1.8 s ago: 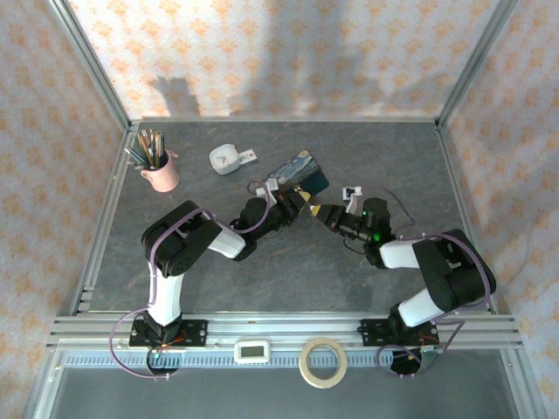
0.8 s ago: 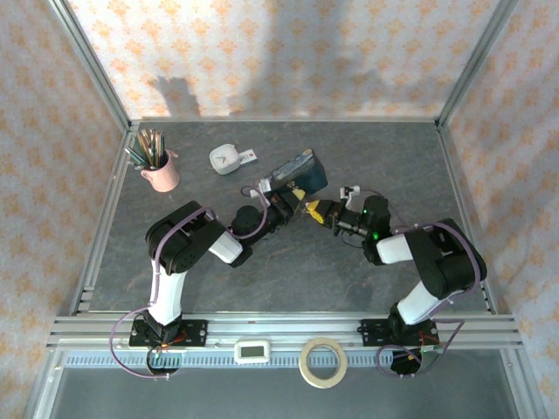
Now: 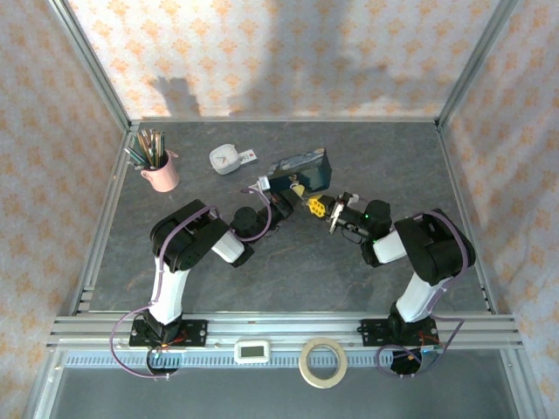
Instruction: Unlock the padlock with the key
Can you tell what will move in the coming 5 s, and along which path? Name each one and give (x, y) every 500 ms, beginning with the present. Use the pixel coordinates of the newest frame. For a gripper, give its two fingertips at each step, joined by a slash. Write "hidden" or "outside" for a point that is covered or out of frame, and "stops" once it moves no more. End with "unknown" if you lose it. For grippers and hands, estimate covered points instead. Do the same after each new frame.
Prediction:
blue Starry Night tin box: (300, 173) (300, 177) (301, 181) (302, 185) (302, 194) (302, 194) (302, 194) (302, 194) (302, 193) (304, 191) (307, 190)
small black padlock: (299, 190) (300, 195) (301, 199) (302, 203) (301, 219) (300, 220) hidden hidden hidden hidden hidden
small silver keys: (307, 203) (308, 208) (309, 213) (310, 217) (307, 230) (307, 232) hidden hidden hidden hidden hidden
robot's left gripper: (302, 189)/(302, 189) (301, 193)/(301, 193) (302, 202)/(302, 202) (304, 204)/(304, 204) (301, 218)/(303, 217) (287, 222)/(294, 215) (258, 206)/(264, 197) (248, 199)/(254, 190) (248, 202)/(255, 194) (251, 202)/(256, 194) (253, 204)/(258, 196)
robot's right gripper: (310, 200)/(310, 200) (309, 203)/(309, 204) (317, 199)/(322, 204) (314, 211)/(321, 212) (320, 211)/(327, 212) (319, 209)/(327, 210) (287, 228)/(301, 225) (292, 226)/(306, 220) (294, 228)/(304, 222) (300, 222)/(302, 220) (299, 228)/(301, 227)

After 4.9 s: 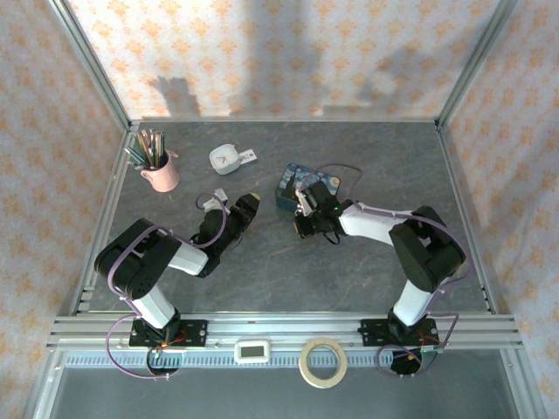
small black padlock: hidden (302, 218) (303, 218) hidden hidden hidden hidden hidden hidden hidden (286, 237)
robot's left gripper: (252, 204)/(257, 196) (254, 204)/(258, 195) (254, 204)/(258, 196) (254, 205)/(259, 197) (256, 205)/(260, 197) (255, 207)/(258, 199) (255, 207)/(258, 199) (256, 207)/(259, 199) (259, 209)/(262, 202) (259, 208)/(261, 200) (236, 196)/(240, 188)
robot's right gripper: (300, 225)/(301, 225) (294, 229)/(307, 225) (302, 227)/(316, 224) (296, 221)/(314, 223) (298, 222)/(316, 227) (301, 223)/(315, 227) (302, 221)/(313, 222) (301, 214)/(310, 213) (295, 209)/(304, 207) (285, 213)/(292, 211) (286, 241)/(292, 240)

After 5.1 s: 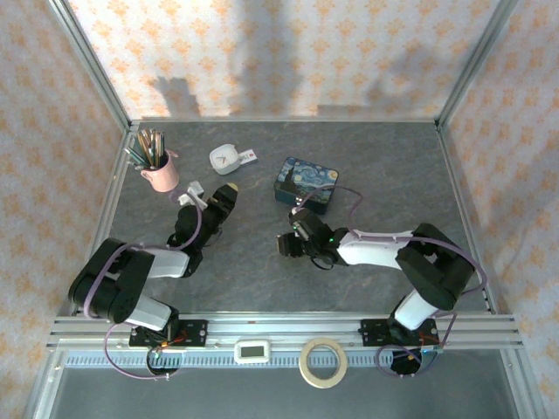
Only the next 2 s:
robot's left gripper: (230, 194)/(234, 186) (179, 179)/(199, 167) (142, 198)/(170, 182) (146, 204)/(176, 192) (153, 200)/(184, 191)
robot's right gripper: (283, 244)/(294, 242) (305, 193)/(332, 196) (390, 184)/(418, 199) (387, 187)/(416, 200) (388, 190)/(417, 202)

